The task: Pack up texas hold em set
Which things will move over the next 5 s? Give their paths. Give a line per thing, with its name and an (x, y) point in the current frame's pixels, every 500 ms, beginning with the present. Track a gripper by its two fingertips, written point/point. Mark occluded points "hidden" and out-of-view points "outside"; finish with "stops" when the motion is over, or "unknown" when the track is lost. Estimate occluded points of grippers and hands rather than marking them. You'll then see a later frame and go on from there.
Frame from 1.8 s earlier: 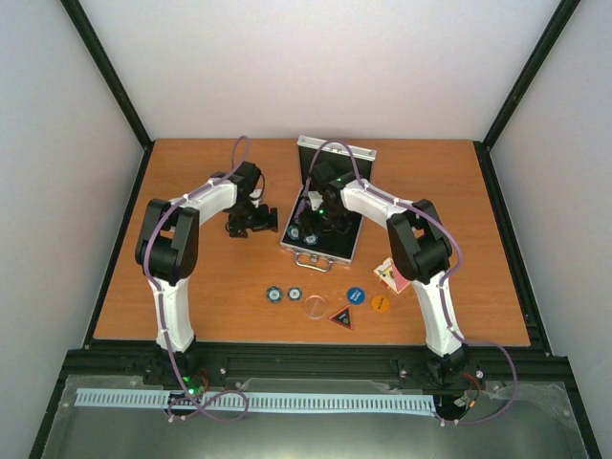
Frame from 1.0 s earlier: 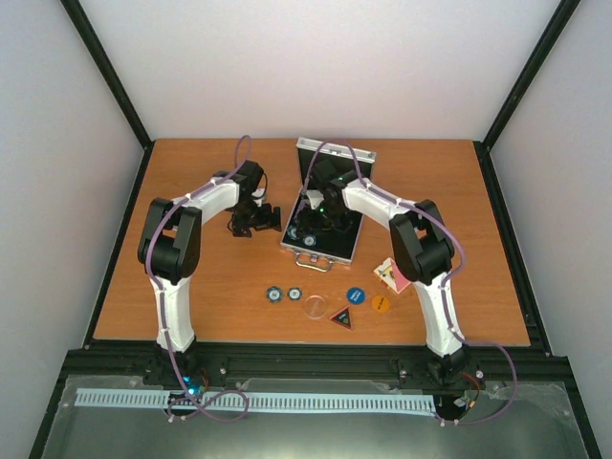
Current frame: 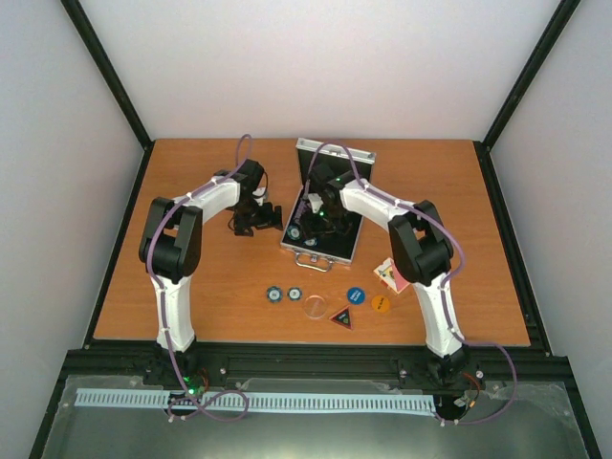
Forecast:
robot's right gripper: (302, 240)/(320, 238) (299, 242)/(315, 240) (297, 243)/(313, 242) (290, 244)/(306, 242) (273, 246)/(288, 243) (286, 244)/(302, 238) (292, 234)/(308, 228) (293, 244)/(309, 238) (294, 245)/(308, 239) (295, 248)/(308, 243) (301, 247)/(304, 245)

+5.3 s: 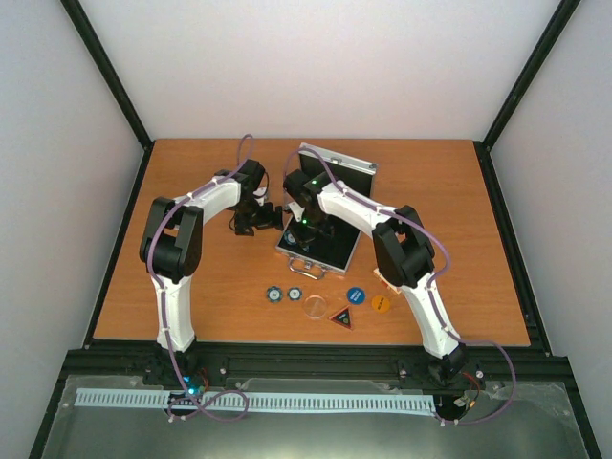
aluminium poker case: (326, 209) (326, 209) (326, 209) (326, 209) (327, 208) (327, 206) (328, 202) (334, 197) (339, 194) stops
blue and white poker chip: (291, 237) (291, 237) (292, 237) (292, 237) (291, 236) (289, 234) (289, 230) (293, 223) (298, 219) (300, 217) hidden
blue and white poker chip: hidden hidden (299, 226) hidden hidden hidden hidden hidden hidden (310, 208) hidden
robot's right gripper: (304, 246)/(304, 246) (305, 234)/(306, 233) (299, 219)/(299, 219) (297, 230)/(297, 230) (297, 228)/(298, 228) (295, 225)/(296, 225) (293, 224)/(300, 218) (304, 219)/(312, 212) (315, 211)/(322, 205) (320, 205)/(330, 199) (305, 203)/(317, 197)

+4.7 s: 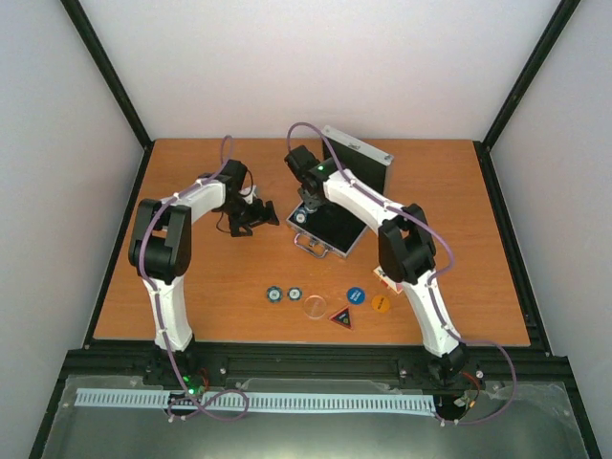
robot's right gripper: (317, 198)/(329, 191) (301, 220)/(312, 214) (297, 217)/(310, 210) (296, 216)/(310, 209) (297, 219)/(310, 213) (295, 220)/(308, 214) (295, 220)/(308, 214) (298, 219)/(306, 215) (301, 216)/(303, 215) (307, 220)/(308, 219) (306, 212)/(308, 212)

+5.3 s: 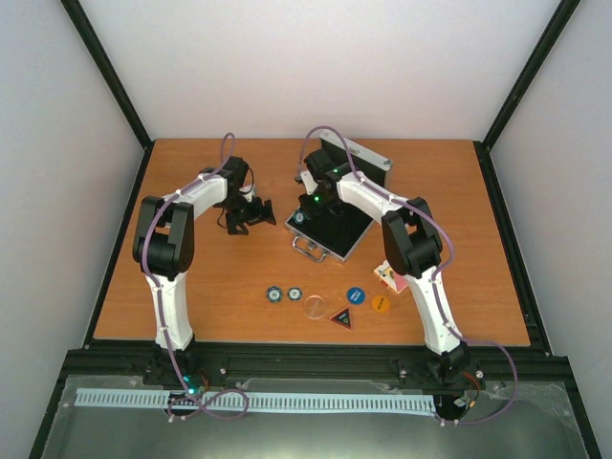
robot's right gripper: (305, 214)/(309, 212) (303, 214)/(315, 209) (303, 205)/(315, 201) (304, 213)/(315, 209) (305, 220)/(315, 217) (304, 220)/(315, 217) (305, 222)/(311, 220) (303, 219)/(304, 219) (304, 217)/(304, 217) (309, 210)/(309, 210) (308, 205)/(308, 205)

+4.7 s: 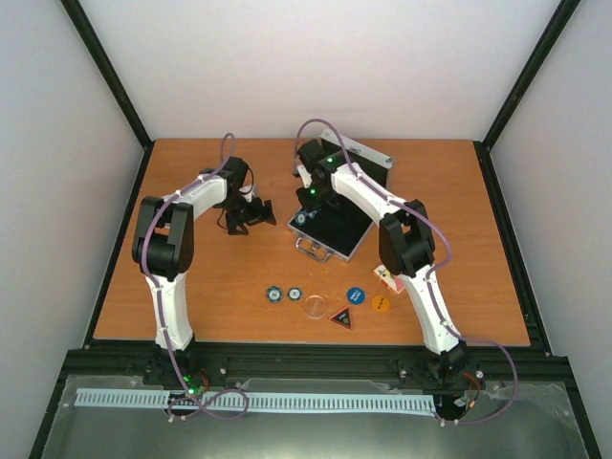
robot's right gripper: (309, 207)/(309, 207) (308, 205)/(308, 205) (306, 208)/(309, 207) (306, 209)/(315, 205) (303, 200)/(317, 193) (286, 215)/(303, 208) (286, 224)/(303, 218) (286, 218)/(302, 212) (286, 220)/(301, 215) stops

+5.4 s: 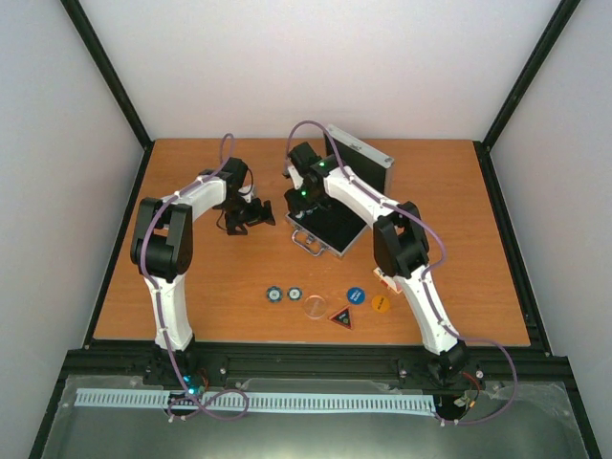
robot's right gripper: (290, 211)/(305, 205) (295, 207)/(310, 200) (295, 207)/(309, 200) (288, 224)/(314, 210) (294, 213)/(322, 197) (293, 210)/(320, 195) (293, 212)/(320, 197) (296, 214)/(322, 199) (305, 210)/(332, 195) (306, 205)/(334, 192) (302, 212)/(329, 198)

